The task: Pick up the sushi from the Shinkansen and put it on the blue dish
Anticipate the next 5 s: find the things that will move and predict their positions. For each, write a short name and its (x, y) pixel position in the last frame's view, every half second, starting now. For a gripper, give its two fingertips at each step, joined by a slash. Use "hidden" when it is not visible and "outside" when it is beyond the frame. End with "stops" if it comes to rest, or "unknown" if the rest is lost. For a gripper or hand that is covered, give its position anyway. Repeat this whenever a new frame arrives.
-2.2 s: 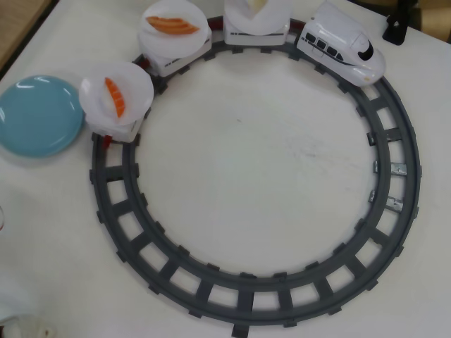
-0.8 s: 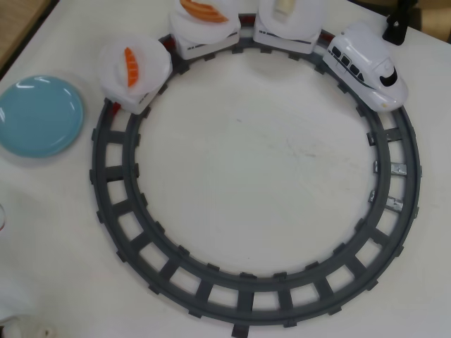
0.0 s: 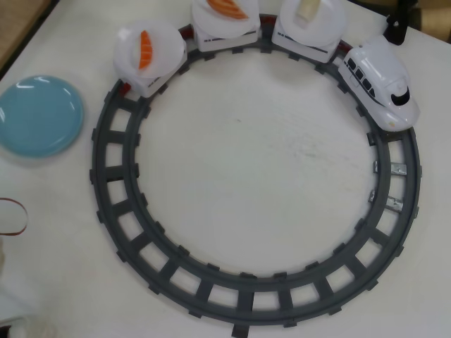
orange shrimp sushi: (227, 7) (242, 6) (256, 7) (269, 8) (283, 9) (296, 12) (310, 15) (324, 19) (336, 24) (348, 31) (360, 39)
striped salmon sushi: (144, 50) (154, 40) (165, 32) (176, 25) (189, 18) (202, 14) (214, 10) (228, 8) (242, 7) (256, 6) (271, 7)
white squid sushi: (308, 9) (323, 12) (338, 17) (350, 22) (364, 31) (376, 41) (387, 52) (397, 64) (406, 77) (414, 90) (421, 105)
white toy Shinkansen locomotive: (380, 84) (387, 96) (393, 108) (398, 121) (403, 135) (407, 149) (409, 164) (409, 178) (407, 192) (404, 205) (398, 218)
train car with white plate: (311, 23) (324, 30) (336, 36) (347, 44) (359, 52) (369, 62) (379, 73) (388, 84) (395, 96) (402, 108) (408, 122)
train car with white plate: (226, 15) (240, 14) (254, 14) (267, 15) (280, 16) (293, 19) (307, 22) (320, 28) (332, 34) (344, 41) (356, 50)
train car with white plate: (150, 56) (161, 46) (172, 38) (183, 31) (196, 25) (209, 20) (222, 17) (236, 15) (250, 14) (263, 15) (277, 16)
white robot gripper: outside outside outside (58, 168)/(56, 173) (120, 175)/(118, 180) (132, 178)/(129, 184) (131, 179)/(128, 184) (131, 179)/(128, 184) (131, 179)/(128, 184) (146, 180)/(144, 185) (191, 201)/(189, 208)

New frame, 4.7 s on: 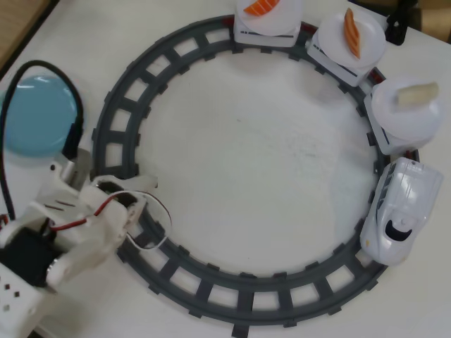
orange shrimp sushi: (353, 34) (365, 43) (375, 54) (385, 64) (394, 76) (402, 88) (409, 101) (414, 115) (417, 130) (420, 145) (420, 160)
striped salmon sushi: (261, 6) (277, 8) (291, 10) (306, 13) (319, 18) (332, 23) (345, 30) (356, 37) (367, 47) (378, 56) (388, 68)
white squid sushi: (416, 96) (424, 111) (427, 126) (431, 142) (431, 157) (431, 173) (429, 189) (425, 205) (419, 220) (412, 235) (403, 250)
white toy Shinkansen locomotive: (402, 211) (395, 223) (387, 236) (378, 249) (367, 259) (357, 269) (344, 277) (330, 285) (315, 290) (299, 295) (280, 299)
train car with white plate: (405, 113) (410, 127) (413, 142) (416, 156) (415, 170) (415, 184) (412, 199) (407, 212) (400, 226) (392, 239) (381, 251)
train car with white plate: (349, 44) (360, 54) (370, 64) (380, 75) (388, 87) (397, 99) (403, 111) (409, 124) (412, 137) (414, 151) (415, 165)
train car with white plate: (268, 15) (283, 16) (296, 20) (309, 24) (322, 30) (334, 37) (346, 44) (357, 53) (368, 62) (378, 72) (387, 84)
white robot gripper: (156, 180)/(154, 186) (214, 215)/(213, 223) (233, 230)/(228, 241) (252, 244)/(244, 259) (245, 238)/(241, 265) (238, 232)/(238, 271) (257, 245)/(254, 283) (259, 244)/(254, 283) (256, 247)/(254, 285) (257, 257)/(256, 295) (264, 274)/(261, 313)

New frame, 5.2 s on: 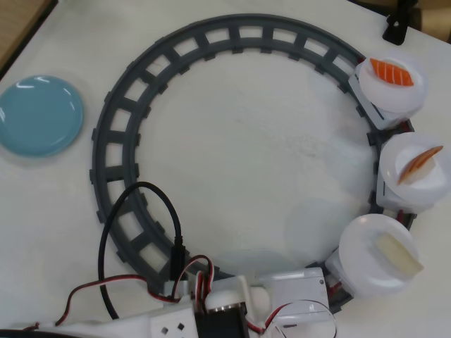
orange shrimp sushi: (420, 166) (418, 182) (414, 196) (408, 211) (402, 224) (394, 238) (384, 250) (372, 262) (359, 272) (344, 281) (329, 288)
striped salmon sushi: (392, 73) (400, 84) (407, 97) (412, 111) (417, 126) (420, 141) (420, 156) (420, 172) (416, 187) (412, 202) (406, 216)
white squid sushi: (399, 256) (387, 268) (373, 280) (357, 289) (341, 299) (324, 305) (313, 308) hidden hidden hidden hidden
white toy Shinkansen locomotive: (272, 299) (254, 299) (238, 297) (222, 292) (206, 287) (190, 280) (176, 271) (162, 261) (149, 251) (140, 238) (132, 225)
train car with white plate: (377, 256) (365, 266) (353, 275) (338, 282) (323, 289) (307, 294) (289, 297) (271, 300) (253, 300) (236, 297) (219, 293)
train car with white plate: (415, 172) (414, 186) (410, 200) (404, 214) (397, 228) (389, 240) (378, 252) (366, 264) (354, 273) (340, 281) (325, 288)
train car with white plate: (390, 89) (397, 101) (402, 113) (408, 126) (413, 140) (415, 154) (415, 169) (414, 184) (411, 199) (405, 213) (398, 226)
white robot gripper: (266, 278)/(262, 318) (276, 277)/(271, 320) (285, 275)/(278, 320) (290, 268)/(283, 313) (293, 262)/(286, 307) (284, 259)/(281, 304) (281, 257)/(279, 301) (285, 258)/(283, 301) (298, 252)/(296, 296) (303, 259)/(300, 303) (308, 271)/(304, 302)

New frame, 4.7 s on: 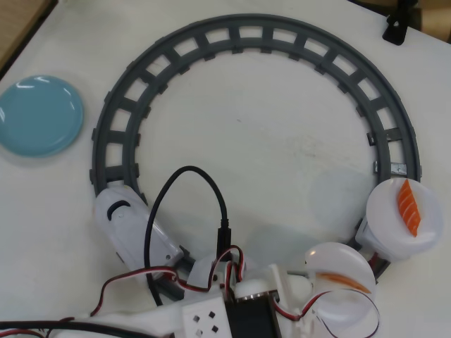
orange shrimp sushi: (338, 284) (323, 291) (308, 296) (295, 297) (278, 276) (207, 204) (90, 133) (33, 125) (19, 126) (23, 122) (28, 118)
striped salmon sushi: (410, 208) (404, 222) (395, 235) (386, 247) (379, 255) (370, 264) (357, 274) (342, 283) (326, 289) (309, 293) (291, 298)
white squid sushi: hidden hidden hidden (184, 289) (175, 284) hidden (146, 263) (132, 249) (121, 234) (113, 219) (104, 203)
white toy Shinkansen locomotive: (137, 233) (128, 220) (122, 206) (117, 193) (115, 182) (113, 170) (111, 156) (110, 142) (112, 129) (115, 116) (118, 103)
train car with white plate: (229, 296) (212, 292) (196, 284) (181, 275) (171, 268) (161, 260) (149, 249) (137, 237) (128, 224) (121, 209) (113, 194)
train car with white plate: (335, 284) (319, 290) (303, 294) (288, 297) (275, 298) (260, 297) (242, 296) (225, 292) (208, 286) (192, 279) (177, 272)
train car with white plate: (403, 218) (395, 232) (386, 244) (377, 254) (369, 262) (360, 270) (346, 278) (331, 286) (315, 291) (298, 294) (280, 298)
white robot gripper: (307, 263)/(302, 307) (309, 277)/(305, 299) (302, 281)/(295, 300) (293, 282)/(285, 299) (276, 263)/(269, 279) (199, 195)/(197, 212) (75, 126)/(77, 145) (19, 123)/(24, 140) (8, 125)/(14, 141) (14, 120)/(20, 136) (20, 115)/(25, 131)

